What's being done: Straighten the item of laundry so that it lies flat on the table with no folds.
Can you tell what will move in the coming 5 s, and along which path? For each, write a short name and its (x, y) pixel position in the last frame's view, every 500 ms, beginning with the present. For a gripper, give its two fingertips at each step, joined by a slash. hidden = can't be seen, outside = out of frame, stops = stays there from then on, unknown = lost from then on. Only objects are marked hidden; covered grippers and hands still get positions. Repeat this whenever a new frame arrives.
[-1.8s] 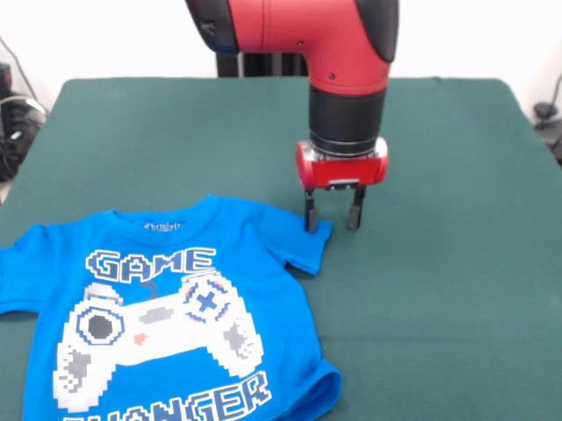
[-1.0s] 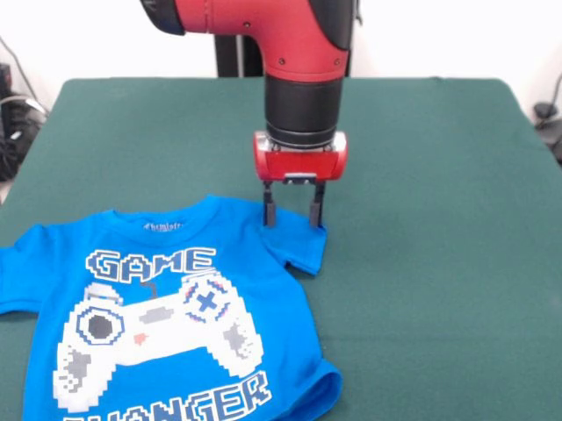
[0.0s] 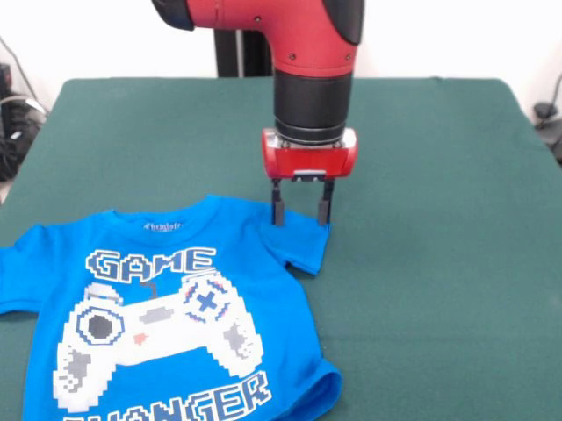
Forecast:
blue printed T-shirt: (158, 328) (158, 328) (158, 328) (158, 328) (160, 328) (162, 327) (162, 326) (172, 321) (212, 287) (230, 267) (252, 243)
gripper: (318, 225)/(284, 225) (326, 224)/(293, 224) (327, 225)/(294, 225) (330, 231)/(298, 232) (330, 231)/(298, 232) (315, 233)/(315, 233) (315, 233)/(315, 233) (318, 219)/(318, 219) (339, 175)/(339, 175) (344, 156)/(344, 156) (358, 140)/(358, 140)

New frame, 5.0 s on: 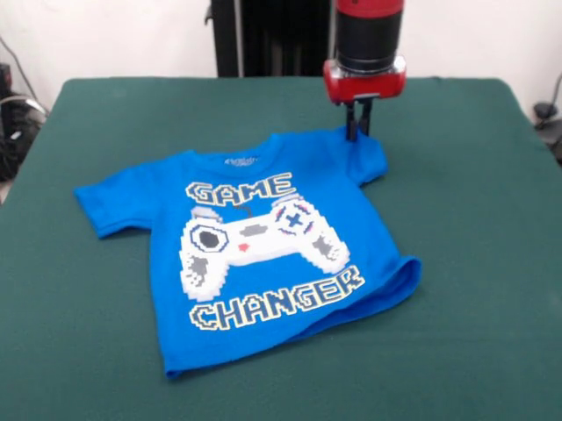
blue printed T-shirt: (254, 240) (259, 233) stops
gripper: (361, 140)/(361, 140) (362, 146)/(362, 146) (378, 144)/(356, 146) (381, 144)/(354, 147) (383, 145)/(356, 147) (387, 148)/(360, 147) (389, 149)/(362, 148) (391, 149)/(364, 148) (391, 149)/(364, 147) (390, 149)/(362, 147) (386, 146)/(359, 144)

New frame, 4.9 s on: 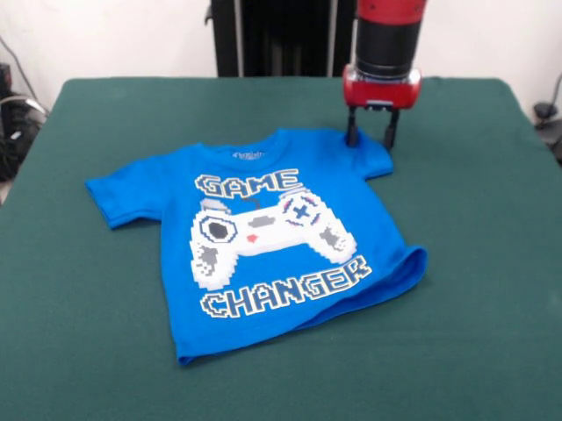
gripper: (386, 149)/(359, 146) (387, 141)/(359, 138) (382, 127)/(354, 125) (345, 125)/(318, 122) (311, 150)/(284, 147) (300, 158)/(272, 156) (298, 156)/(270, 156) (286, 154)/(259, 155) (257, 144)/(229, 142) (239, 129)/(209, 127) (266, 134)/(236, 133)

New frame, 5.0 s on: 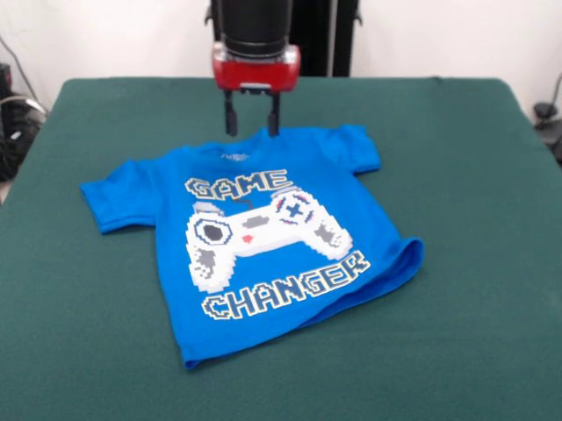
gripper: (268, 135)/(238, 133) (322, 154)/(293, 155) (358, 174)/(330, 176) (358, 176)/(330, 176) (358, 176)/(330, 175) (359, 175)/(330, 173) (351, 151)/(318, 148) (361, 160)/(328, 158) (397, 191)/(364, 189) (417, 218)/(385, 217) (418, 229)/(385, 228)

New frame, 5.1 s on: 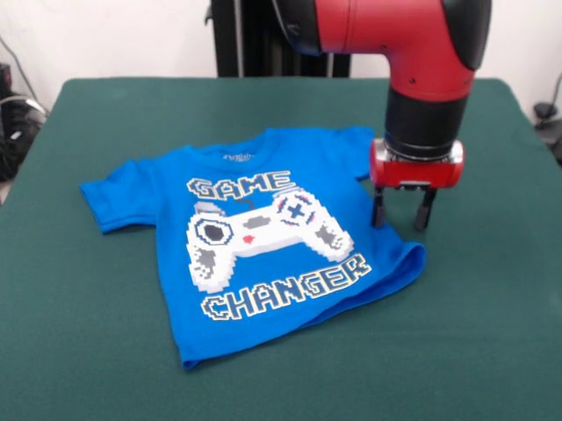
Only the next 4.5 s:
gripper: (418, 229)/(385, 228) (419, 233)/(386, 232) (424, 243)/(390, 241) (427, 247)/(393, 245) (427, 246)/(393, 244) (437, 239)/(401, 237) (455, 246)/(413, 244) (463, 270)/(420, 267) (458, 274)/(416, 272) (458, 274)/(415, 272)

